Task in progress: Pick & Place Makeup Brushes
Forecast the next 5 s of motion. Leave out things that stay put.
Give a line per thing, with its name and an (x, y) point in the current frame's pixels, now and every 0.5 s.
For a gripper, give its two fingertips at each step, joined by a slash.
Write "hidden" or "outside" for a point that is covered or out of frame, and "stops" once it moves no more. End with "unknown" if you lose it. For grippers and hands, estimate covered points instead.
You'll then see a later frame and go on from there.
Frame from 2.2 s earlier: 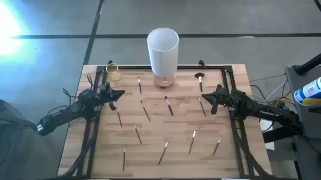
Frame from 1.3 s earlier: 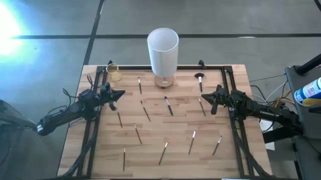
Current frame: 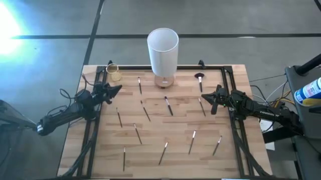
thin black makeup brush: (119, 118) (119, 118) (119, 118) (119, 118) (119, 118) (119, 118) (119, 118) (119, 116) (119, 115) (126, 108) (138, 98)
robot's left gripper: (123, 87)/(123, 87) (120, 81)/(120, 81) (127, 82)/(127, 82) (125, 95)/(125, 95) (118, 105)/(118, 105) (115, 109)/(119, 108) (116, 110)/(119, 109) (115, 109)/(118, 108) (116, 107)/(116, 107) (121, 101)/(121, 101) (139, 86)/(139, 86)

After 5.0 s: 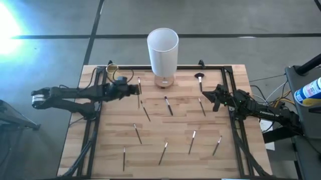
thin black makeup brush: (138, 98) (151, 89) (159, 87) (165, 86) (167, 85) (167, 86) (167, 87) (156, 83) (135, 75) (118, 68) (116, 66)
robot's left gripper: (139, 86)/(139, 86) (150, 79)/(150, 79) (159, 77)/(159, 77) (165, 76)/(165, 76) (165, 76)/(165, 76) (164, 79)/(165, 81) (169, 81)/(169, 83) (160, 76)/(160, 76) (137, 70)/(137, 70) (113, 55)/(113, 55) (111, 54)/(111, 54)
robot's right gripper: (202, 93)/(202, 93) (202, 90)/(202, 90) (182, 90)/(182, 89) (166, 92)/(166, 89) (164, 91)/(164, 90) (165, 90)/(165, 90) (165, 91)/(165, 91) (166, 91)/(166, 89) (167, 89)/(167, 89) stops

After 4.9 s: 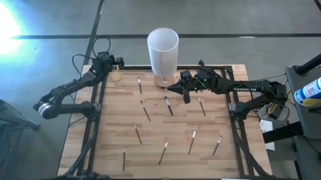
thin black makeup brush: (116, 66) hidden hidden hidden (113, 72) stops
thin black makeup brush: (202, 107) (202, 107) (202, 107) (202, 107) (202, 107) (202, 107) (202, 107) (202, 107) (203, 107) (198, 102) (189, 89)
robot's left gripper: (112, 55)/(112, 55) (110, 57)/(111, 57) (111, 62)/(112, 61) (111, 62)/(113, 62) (122, 60)/(122, 60) (140, 84)/(140, 84) (139, 87)/(139, 87) (139, 87)/(139, 87) (139, 88)/(139, 88) (142, 89)/(142, 89) (151, 83)/(152, 85)
robot's right gripper: (167, 88)/(167, 88) (170, 86)/(170, 86) (171, 86)/(171, 86) (171, 86)/(171, 86) (184, 84)/(184, 84) (194, 94)/(194, 94) (199, 99)/(201, 98) (198, 100)/(201, 100) (198, 99)/(198, 99) (195, 94)/(195, 93) (188, 78)/(188, 78)

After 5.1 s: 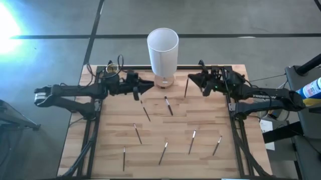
thin black makeup brush: (187, 87) (178, 85) (169, 83) (167, 83) (153, 75) (135, 69) (122, 66) hidden hidden (115, 73) (115, 73)
robot's left gripper: (154, 83)/(155, 85) (166, 77)/(166, 80) (166, 77)/(166, 79) (169, 78)/(169, 79) (156, 69)/(157, 69) (133, 59)/(133, 59) (111, 53)/(111, 53) (110, 56)/(111, 56) (112, 64)/(113, 63) (113, 67)/(115, 66) (119, 65)/(120, 65)
robot's right gripper: (187, 75)/(187, 75) (171, 75)/(171, 74) (166, 74)/(166, 74) (166, 74)/(166, 73) (169, 72)/(169, 70) (171, 71)/(171, 71) (171, 72)/(171, 72) (171, 72)/(171, 72) (172, 72)/(172, 72) (172, 72)/(172, 72) (183, 75)/(183, 75)

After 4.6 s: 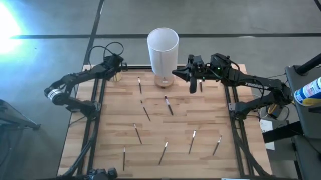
thin black makeup brush: (138, 134) (138, 134) (138, 134) (138, 134) (138, 134) (138, 133) (138, 127) (138, 122) (128, 96) (117, 71) hidden
robot's left gripper: (114, 67)/(116, 67) (123, 67)/(123, 67) (137, 97)/(137, 97) (138, 119)/(138, 119) (133, 123)/(135, 122) (133, 123)/(135, 122) (134, 124)/(134, 124) (133, 108)/(133, 108) (121, 69)/(121, 69) (108, 49)/(108, 49) (108, 57)/(108, 57)
robot's right gripper: (172, 72)/(172, 72) (185, 76)/(185, 76) (192, 82)/(192, 82) (193, 83)/(193, 83) (193, 85)/(193, 85) (193, 85)/(193, 85) (193, 85)/(193, 85) (193, 85)/(193, 85) (193, 76)/(193, 76) (194, 68)/(194, 68) (195, 67)/(195, 67)

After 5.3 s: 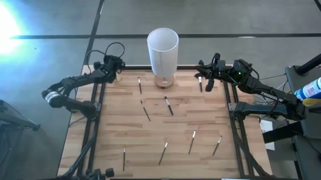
black makeup brush with silver ferrule: (192, 143) (192, 143) (192, 143) (192, 143) (192, 143) (192, 143) (192, 143) (192, 141) (188, 133) (180, 114) (171, 95)
robot's left gripper: (110, 61)/(110, 61) (112, 61)/(113, 61) (136, 74)/(136, 74) (137, 85)/(137, 85) (137, 86)/(137, 86) (137, 87)/(137, 87) (137, 88)/(137, 88) (137, 89)/(137, 89) (138, 89)/(138, 89) (142, 87)/(142, 88) (158, 83)/(158, 86)
robot's right gripper: (195, 67)/(195, 67) (194, 69)/(194, 69) (191, 81)/(191, 81) (189, 109)/(189, 109) (197, 131)/(197, 131) (194, 131)/(197, 131) (193, 131)/(196, 132) (193, 128)/(193, 129) (185, 118)/(185, 118) (176, 87)/(176, 87) (167, 78)/(167, 78)

